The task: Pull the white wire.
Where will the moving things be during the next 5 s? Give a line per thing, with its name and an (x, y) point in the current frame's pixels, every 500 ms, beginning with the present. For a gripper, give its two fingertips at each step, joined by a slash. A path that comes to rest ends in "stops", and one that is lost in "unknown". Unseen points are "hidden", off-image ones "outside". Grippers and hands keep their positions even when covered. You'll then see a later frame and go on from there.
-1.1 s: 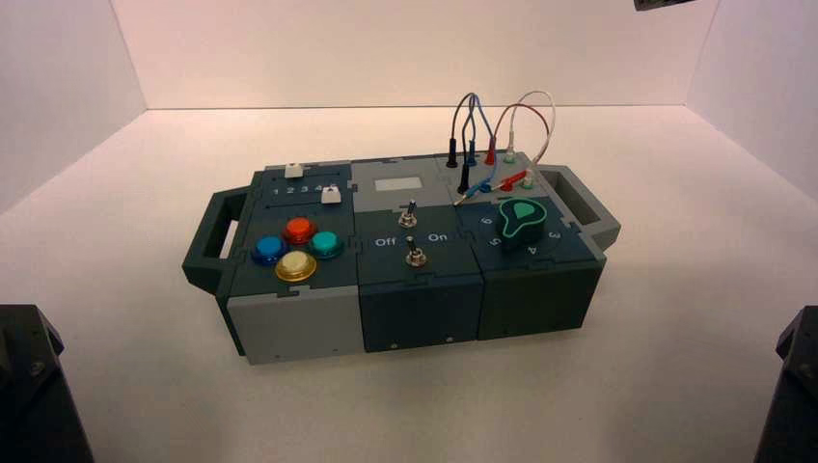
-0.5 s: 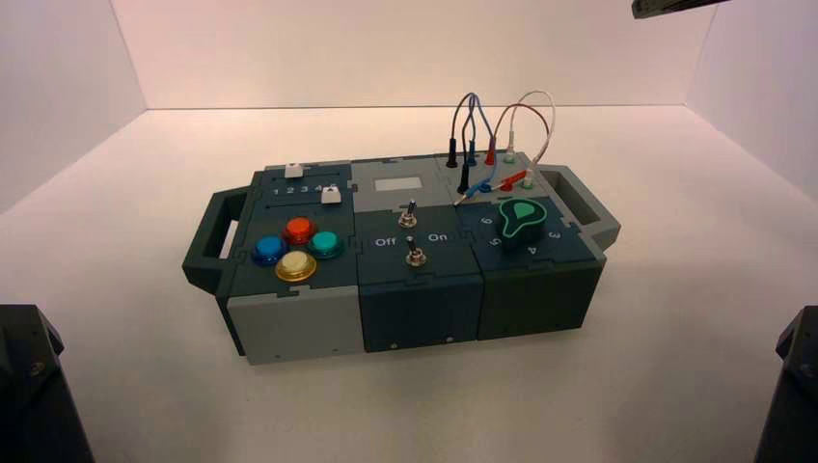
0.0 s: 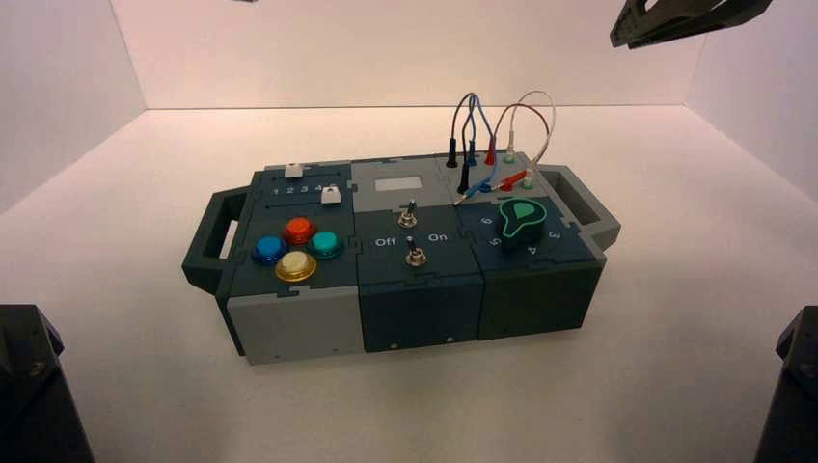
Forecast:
robot's left gripper: outside (292, 6)/(292, 6) (328, 49)/(328, 49) (341, 63)/(341, 63) (338, 65)/(338, 65) (336, 72)/(336, 72) (337, 69)/(337, 69) (337, 64)/(337, 64) (334, 51)/(334, 51) (333, 41)/(333, 41) (330, 29)/(330, 29)
robot's right gripper: (622, 25)/(666, 34) (610, 68)/(666, 77) (581, 103)/(645, 112) (530, 134)/(601, 141) (510, 151)/(577, 156) (512, 163)/(563, 166) (517, 171)/(549, 172) (516, 184)/(553, 185) (498, 170)/(557, 172) (497, 165)/(555, 166) (526, 164)/(535, 164)

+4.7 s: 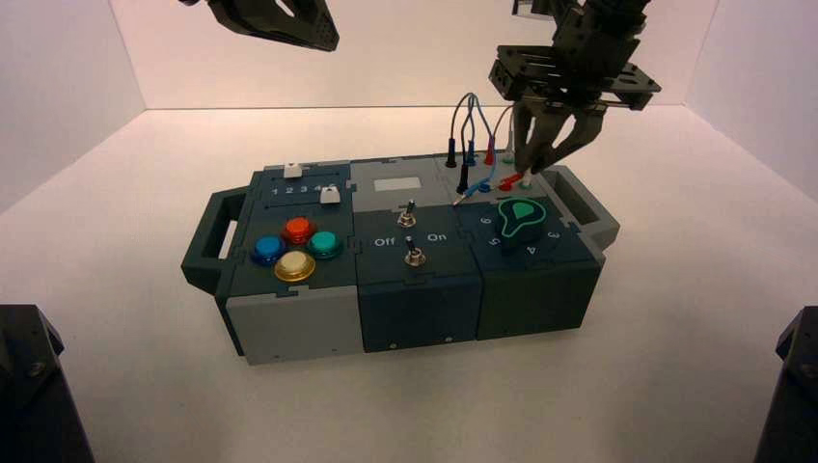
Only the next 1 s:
robot's right gripper: (506, 166)/(547, 166) (529, 137)/(537, 138) (558, 137)/(566, 136)

